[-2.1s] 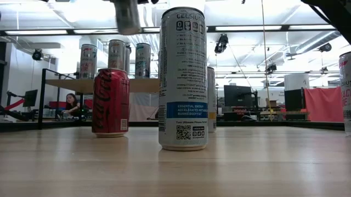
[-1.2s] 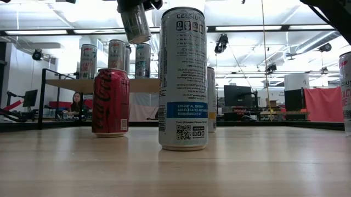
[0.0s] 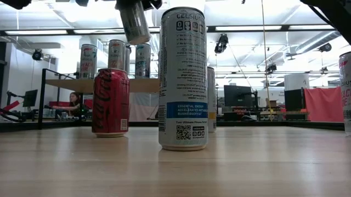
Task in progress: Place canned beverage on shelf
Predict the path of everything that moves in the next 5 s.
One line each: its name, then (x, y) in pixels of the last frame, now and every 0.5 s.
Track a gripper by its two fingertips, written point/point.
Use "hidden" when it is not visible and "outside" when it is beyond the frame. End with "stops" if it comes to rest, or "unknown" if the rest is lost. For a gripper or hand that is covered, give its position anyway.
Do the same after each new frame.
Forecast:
silver Celsius can with palm tree print: (134, 21) (94, 38) (82, 39) (73, 48) (71, 50) (73, 52) (75, 54) stops
robot's left gripper: outside (91, 13)/(103, 12) (76, 18)/(89, 16) (68, 29)/(82, 30) (65, 31)/(80, 32) (67, 33)/(81, 35) (70, 35)/(85, 37) (70, 36)/(87, 38) (67, 35)/(86, 36) (72, 16)/(90, 17) outside
robot's right gripper: (119, 10)/(127, 15) (130, 0)/(141, 6) outside outside stops

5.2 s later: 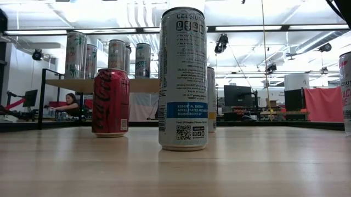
robot's left gripper: outside outside (77, 18)/(77, 18) (75, 27)/(75, 27) (69, 29)/(69, 29) (78, 27)/(78, 27) (74, 43)/(74, 43) (69, 44)/(69, 44) (67, 44)/(67, 44) (73, 31)/(73, 31) (71, 15)/(71, 15)
robot's right gripper: outside outside/(162, 0) outside outside outside outside outside outside outside outside outside

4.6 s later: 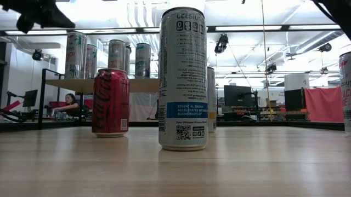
robot's left gripper: (74, 27)/(74, 27) (70, 13)/(70, 13) (73, 31)/(73, 31) (69, 34)/(69, 34) (69, 36)/(69, 36) (69, 37)/(69, 37) (79, 26)/(79, 26) (88, 11)/(88, 11) (81, 28)/(81, 28) (72, 45)/(72, 45) (78, 44)/(78, 44)
robot's right gripper: outside (103, 0)/(103, 0) (110, 7)/(111, 7) (113, 13)/(114, 13) (116, 17)/(116, 17) (116, 17)/(116, 17) (123, 17)/(123, 17) outside (177, 1)/(177, 1) (181, 4)/(181, 5) (181, 4)/(181, 4)

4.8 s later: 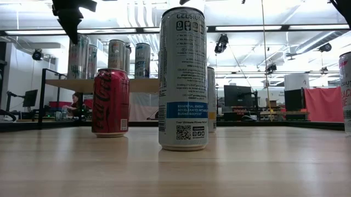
robot's left gripper: (74, 44)/(74, 44) (80, 43)/(80, 43) (79, 45)/(79, 45) (77, 46)/(77, 46) (80, 46)/(80, 46) (83, 43)/(83, 43) (82, 21)/(82, 21) (80, 34)/(80, 34) (84, 30)/(84, 30) (72, 16)/(72, 16) (75, 19)/(75, 19)
robot's right gripper: (181, 4)/(181, 4) (181, 4)/(181, 4) (181, 4)/(181, 4) (182, 5)/(182, 5) (182, 4)/(182, 5) (182, 5)/(182, 5) (181, 1)/(181, 1) outside (179, 14)/(179, 14) (168, 30)/(168, 30) (167, 30)/(167, 30)

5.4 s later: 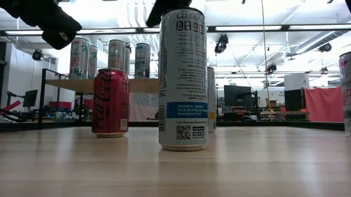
red Coca-Cola can: (111, 103) (111, 103) (111, 103) (111, 103) (111, 103) (116, 92) (127, 64) (139, 36) (145, 43) (152, 44) (158, 45)
robot's left gripper: (80, 27)/(80, 27) (85, 34)/(85, 34) (81, 25)/(81, 25) (79, 15)/(79, 15) (79, 14)/(79, 14) (79, 14)/(79, 14) (79, 13)/(79, 13) (78, 10)/(78, 10) stops
robot's right gripper: (152, 27)/(152, 28) (117, 36)/(117, 36) (111, 40)/(116, 45) (109, 49)/(126, 59) (108, 65)/(126, 72) (105, 91)/(122, 93) (106, 53)/(120, 60) (133, 23)/(144, 30) (140, 31)/(150, 36) (144, 38)/(154, 43) (158, 35)/(168, 40)

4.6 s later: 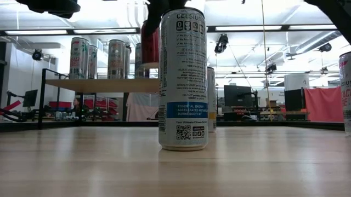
red Coca-Cola can: (153, 44) (159, 45) (162, 51) (164, 56) (166, 59) stops
robot's right gripper: (147, 36)/(157, 40) (157, 35)/(168, 40) (158, 45)/(169, 49) (158, 47)/(171, 52) (159, 48)/(172, 51) (161, 45)/(174, 48) (163, 36)/(176, 41) (164, 6)/(175, 16) (161, 37)/(161, 37) (164, 42)/(164, 42) (164, 28)/(164, 28)

